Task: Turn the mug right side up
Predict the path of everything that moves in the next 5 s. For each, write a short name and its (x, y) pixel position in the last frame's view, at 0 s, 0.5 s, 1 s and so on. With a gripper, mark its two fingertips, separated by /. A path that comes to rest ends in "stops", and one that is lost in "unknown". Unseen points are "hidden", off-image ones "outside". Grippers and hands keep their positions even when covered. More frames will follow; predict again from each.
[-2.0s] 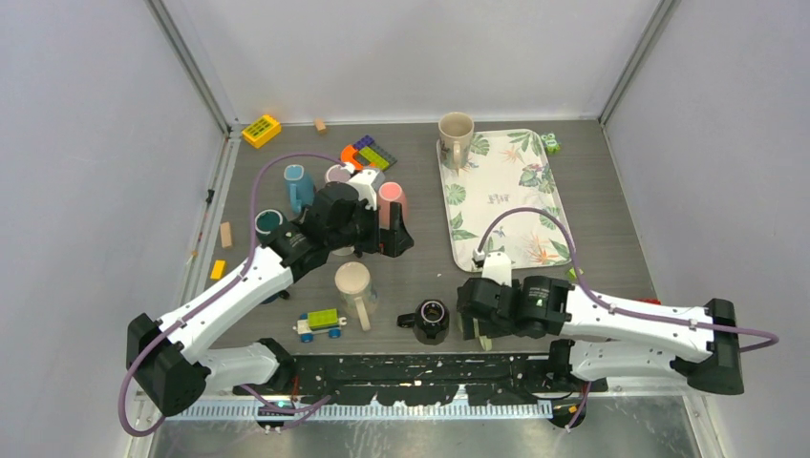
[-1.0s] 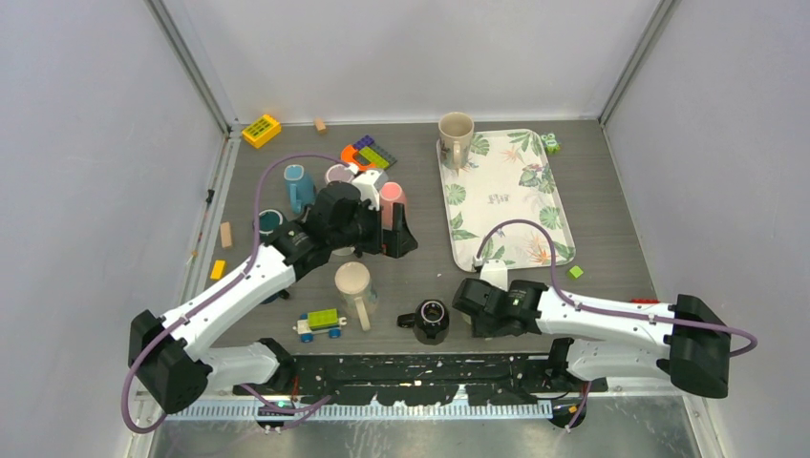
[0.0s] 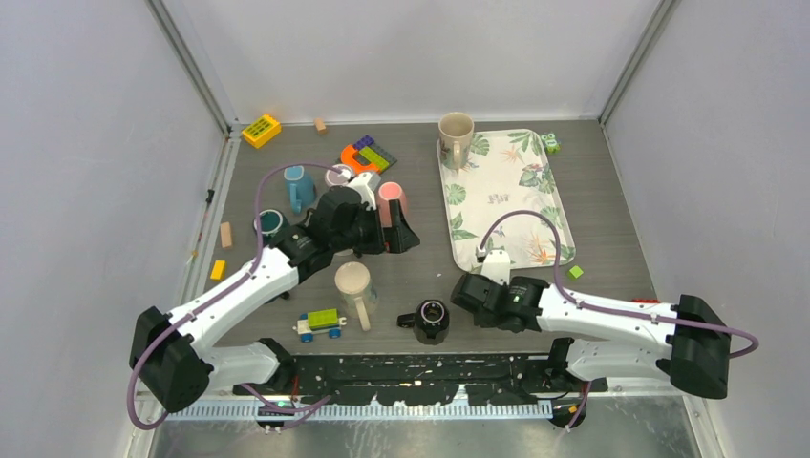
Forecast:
light green mug: hidden (459, 262) (458, 235) (458, 203) (456, 192) (436, 209) (419, 220) (408, 225) stops
robot's left gripper: (386, 239)/(418, 239) (385, 234)/(416, 228) (389, 220)/(416, 207) (404, 207)/(418, 185) (416, 207)/(421, 187) (395, 215)/(410, 198) (380, 227)/(404, 212) (370, 226)/(399, 210) (375, 227)/(404, 209) (380, 230)/(407, 210) (383, 228)/(406, 201)
robot's right gripper: (480, 313)/(487, 313) (463, 293)/(469, 293) (454, 253)/(460, 255) (447, 208)/(451, 211) (435, 195)/(438, 197) (427, 215)/(430, 216) (400, 238)/(402, 238) (395, 240)/(397, 240) (399, 243)/(401, 242) stops

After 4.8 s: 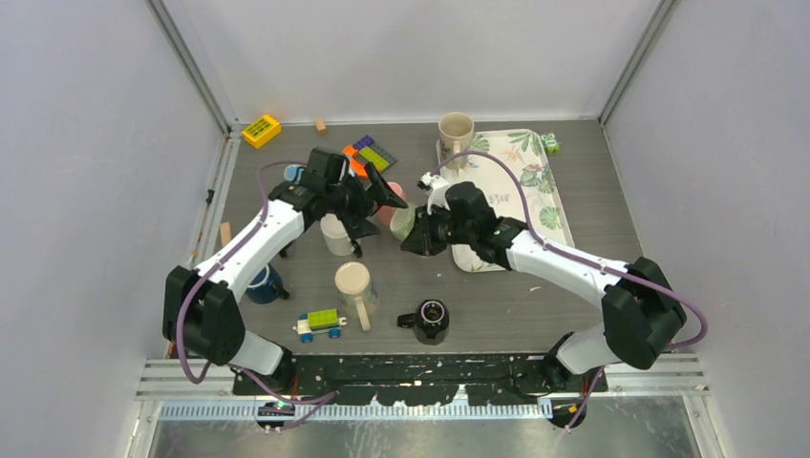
light green mug: (409, 224) (410, 222) (412, 222) (413, 222) (416, 224) (419, 226) (422, 229) (424, 234) stops
robot's left gripper: (381, 230)/(406, 205) (382, 228)/(406, 201) (380, 228)/(405, 203) (387, 231)/(404, 212) (405, 237)/(416, 225) (415, 242)/(423, 232) (419, 245)/(424, 239) (418, 249)/(421, 246) stops
robot's right gripper: (402, 246)/(405, 245) (405, 247)/(408, 246) (404, 242)/(407, 241) (407, 247)/(409, 246) (409, 247)/(411, 245) (412, 249)/(415, 247) (415, 253)/(417, 251) (413, 256)/(415, 255) (408, 254)/(414, 252) (409, 256)/(420, 253) (413, 255)/(425, 251)

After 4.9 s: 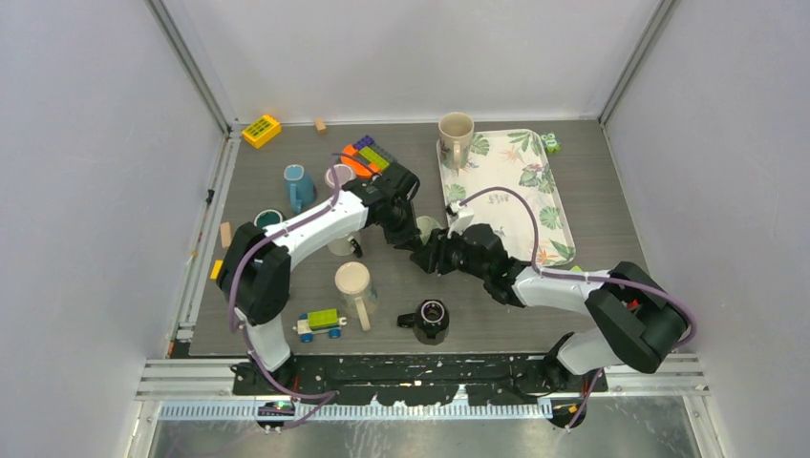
light green mug: (428, 234) (429, 235) (430, 237) (432, 239) (433, 239) (433, 237) (433, 233) (433, 230) (433, 223) (440, 195) (464, 158)
robot's left gripper: (417, 248)/(421, 247) (414, 251)/(415, 251) (408, 247)/(414, 246) (406, 244)/(424, 247) (409, 245)/(428, 252) (413, 245)/(429, 254) (416, 240)/(426, 247) (420, 240)/(422, 242) (416, 237)/(420, 239) (426, 213)/(430, 215) (451, 183)/(455, 185)
robot's right gripper: (412, 255)/(424, 251) (425, 253)/(437, 251) (433, 251)/(447, 251) (444, 236)/(474, 240) (457, 236)/(488, 243) (459, 237)/(491, 245) (459, 238)/(490, 245) (458, 240)/(490, 248) (455, 236)/(485, 244) (445, 220)/(467, 227) (451, 197)/(457, 201)

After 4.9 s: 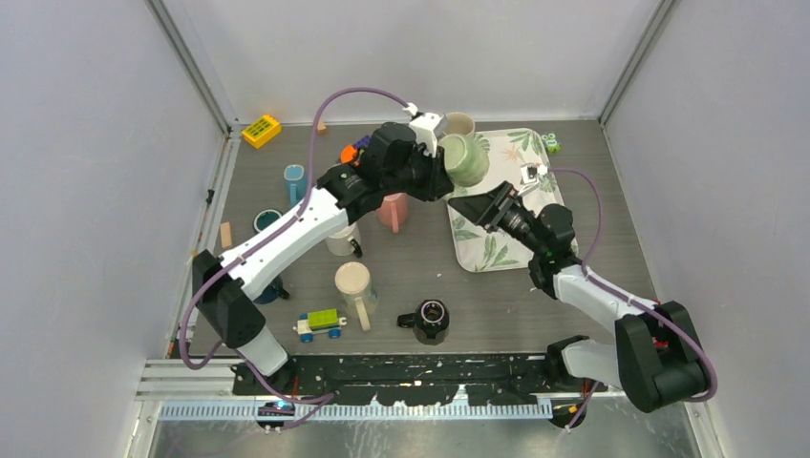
light green mug: (463, 159) (471, 147) (476, 143) (482, 145) (487, 157) (496, 178) (497, 179) (491, 155) (490, 149) stops
robot's left gripper: (449, 185)/(453, 186) (460, 175)/(464, 176) (465, 170)/(468, 171) (467, 171)/(470, 172) (466, 180)/(480, 179) (463, 187)/(483, 185) (433, 202)/(457, 203) (409, 216)/(434, 223) (403, 221)/(427, 232) (400, 224)/(423, 235) (398, 224)/(422, 236)
robot's right gripper: (450, 200)/(458, 204) (456, 182)/(452, 182) (458, 180)/(455, 179) (460, 182)/(459, 182) (472, 196)/(476, 197) (490, 225)/(496, 226) (491, 207)/(497, 208) (488, 182)/(494, 183) (489, 178)/(495, 179) (487, 174)/(492, 175) (486, 171)/(491, 171)

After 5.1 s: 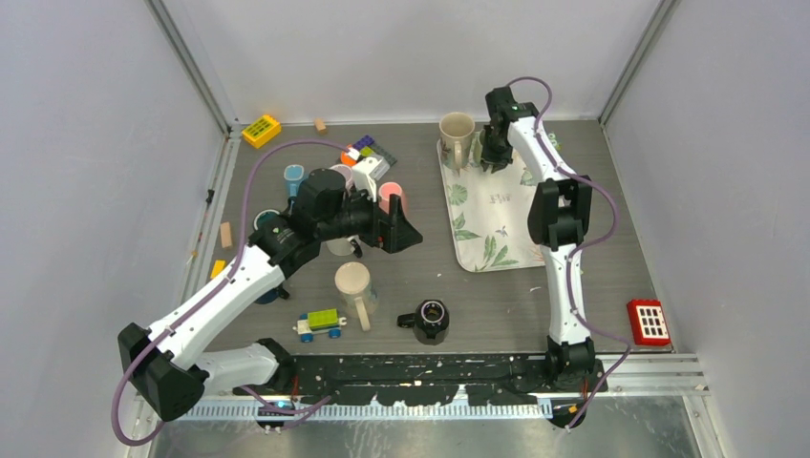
salmon pink mug: (392, 205) (392, 205) (392, 205) (392, 205) (392, 205) (392, 205) (392, 205) (392, 205) (392, 205) (406, 186) (424, 160)
robot's left gripper: (398, 224)/(422, 236) (396, 224)/(421, 236) (385, 225)/(415, 232) (367, 227)/(401, 229) (360, 231)/(396, 230) (357, 235)/(392, 233) (376, 217)/(405, 213) (389, 213)/(398, 212) (390, 211)/(395, 211) (401, 202)/(405, 201) (424, 169)/(427, 166)
robot's right gripper: (485, 170)/(492, 171) (481, 162)/(495, 165) (479, 175)/(510, 182) (465, 189)/(500, 198) (465, 190)/(500, 200) (464, 189)/(498, 199) (464, 186)/(499, 196) (464, 187)/(498, 197) (462, 193)/(496, 203) (450, 198)/(477, 212) (440, 180)/(454, 195)

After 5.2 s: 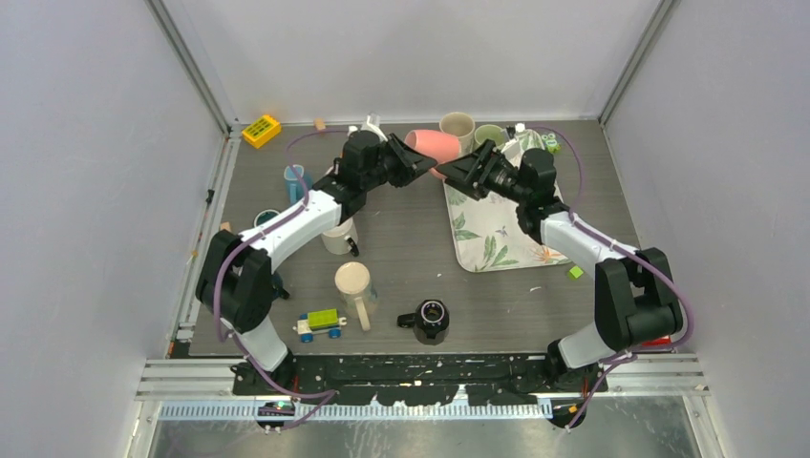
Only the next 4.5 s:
salmon pink mug: (433, 148) (437, 141) (440, 136) (443, 142) (449, 160) (455, 178) (463, 182) (475, 187) (502, 192) hidden
robot's left gripper: (432, 164)/(434, 161) (436, 159)/(438, 156) (441, 153)/(442, 150) (442, 163)/(443, 160) (441, 180)/(445, 169) (431, 209)/(443, 193) (407, 217)/(427, 203) (394, 216)/(418, 207) (384, 224)/(410, 220) (379, 231)/(405, 230)
robot's right gripper: (439, 168)/(446, 179) (437, 159)/(437, 168) (439, 156)/(439, 160) (440, 166)/(440, 169) (439, 179)/(442, 181) (453, 205)/(458, 206) (462, 208)/(468, 208) (473, 211)/(479, 212) (502, 218)/(508, 219) (519, 211)/(524, 212)

